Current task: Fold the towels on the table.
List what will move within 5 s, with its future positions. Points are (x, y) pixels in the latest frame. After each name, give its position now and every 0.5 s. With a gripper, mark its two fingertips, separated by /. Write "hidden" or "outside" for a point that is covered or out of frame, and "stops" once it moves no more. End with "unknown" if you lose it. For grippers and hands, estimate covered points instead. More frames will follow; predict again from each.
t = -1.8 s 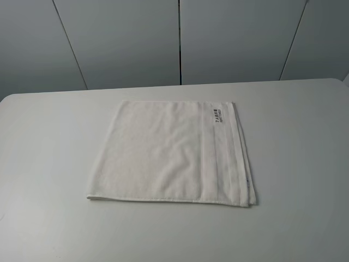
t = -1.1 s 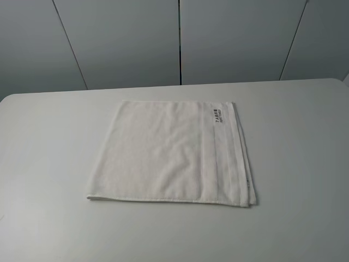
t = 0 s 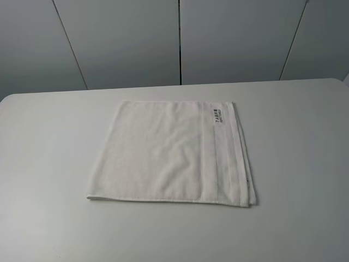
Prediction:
left gripper: outside outside outside outside (8, 122)/(0, 98) (69, 153)/(57, 122) (86, 192)/(85, 164) (91, 209)/(98, 178) (94, 210)/(101, 180) (96, 211)/(102, 182) (98, 209)/(103, 181)
right gripper: outside outside outside outside (308, 86)/(322, 77) (260, 130)/(274, 111) (251, 158)/(261, 135) (244, 172)/(253, 148) (244, 193)/(248, 167) (248, 212)/(250, 183) (250, 221)/(252, 191)

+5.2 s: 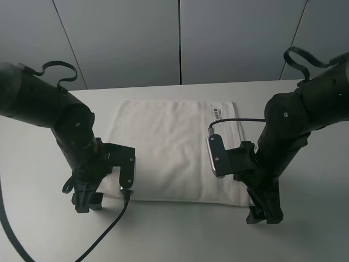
white towel: (172, 152) (172, 152) (172, 153) (173, 153) (173, 154) (174, 154) (174, 155) (174, 155) (175, 151) (177, 147) (176, 140)
left gripper: (99, 207)/(103, 181) (100, 207)/(103, 181) (100, 207)/(103, 181) (101, 201)/(104, 187) (103, 192)/(105, 186) (104, 185)/(105, 182) (104, 179)/(105, 176) (104, 174)/(105, 171) (108, 155)/(109, 152) (110, 137)/(109, 134) (111, 125)/(110, 121)
right gripper: (249, 222)/(251, 193) (250, 222)/(251, 193) (240, 196)/(240, 191) (238, 193)/(238, 190) (236, 194)/(236, 191) (236, 190)/(236, 186) (238, 180)/(239, 177) (241, 171)/(242, 167) (237, 144)/(239, 141) (235, 128)/(236, 125) (229, 123)/(231, 121)

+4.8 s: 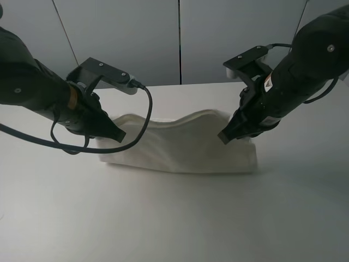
white towel: (178, 143) (175, 138) (172, 138) stops
left gripper: (111, 128)/(110, 124) (111, 121)/(110, 118) (108, 115)/(107, 112) (107, 115)/(91, 109) (103, 113)/(85, 108) (106, 119)/(82, 113) (107, 130)/(80, 123) (106, 135)/(80, 128) stops
right gripper: (231, 123)/(232, 121) (227, 123)/(229, 121) (225, 125)/(228, 123) (210, 131)/(245, 121) (218, 135)/(256, 125) (224, 131)/(264, 123) (226, 131)/(268, 126) (226, 138)/(268, 135) (224, 136)/(265, 132) (218, 127)/(258, 124) (214, 140)/(252, 136)

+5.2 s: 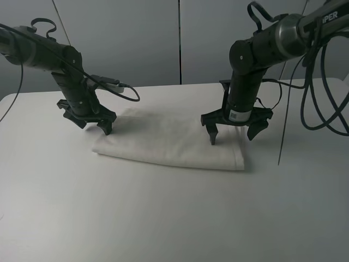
white towel: (171, 140) (171, 140) (171, 139) (171, 138) (173, 137) (166, 136) (149, 136) (144, 133) (142, 133) stops
left gripper: (108, 134)/(83, 128) (108, 134)/(83, 128) (109, 135)/(84, 129) (110, 136)/(85, 130) (112, 136)/(86, 131) (111, 137)/(86, 132) (111, 137)/(86, 132) (111, 137)/(86, 132) (111, 137)/(88, 132) (113, 138)/(91, 133) (114, 139)/(91, 133)
right gripper: (213, 144)/(250, 140) (211, 144)/(247, 140) (214, 143)/(237, 139) (219, 139)/(226, 135) (222, 133)/(230, 128) (202, 124)/(211, 119) (168, 115)/(178, 111) (153, 105)/(163, 101) (137, 106)/(147, 103) (132, 105)/(143, 102) (128, 110)/(139, 108)

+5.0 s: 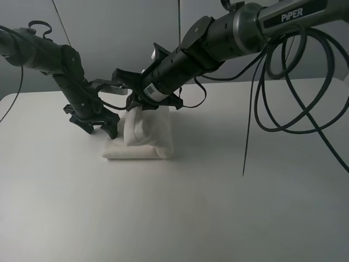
left gripper: (113, 139)/(91, 133) (119, 139)/(97, 135) (119, 122)/(95, 119) (103, 95)/(78, 91) (98, 81)/(72, 77) (82, 72)/(52, 65) (42, 30)/(5, 21) (5, 92)/(0, 94) outside outside outside
right gripper: (128, 110)/(139, 108) (127, 111)/(137, 109) (126, 111)/(137, 109) (126, 106)/(138, 106) (108, 92)/(145, 108) (117, 79)/(157, 82) (182, 38)/(228, 23) (262, 89)/(291, 91) (323, 142)/(333, 143) outside outside

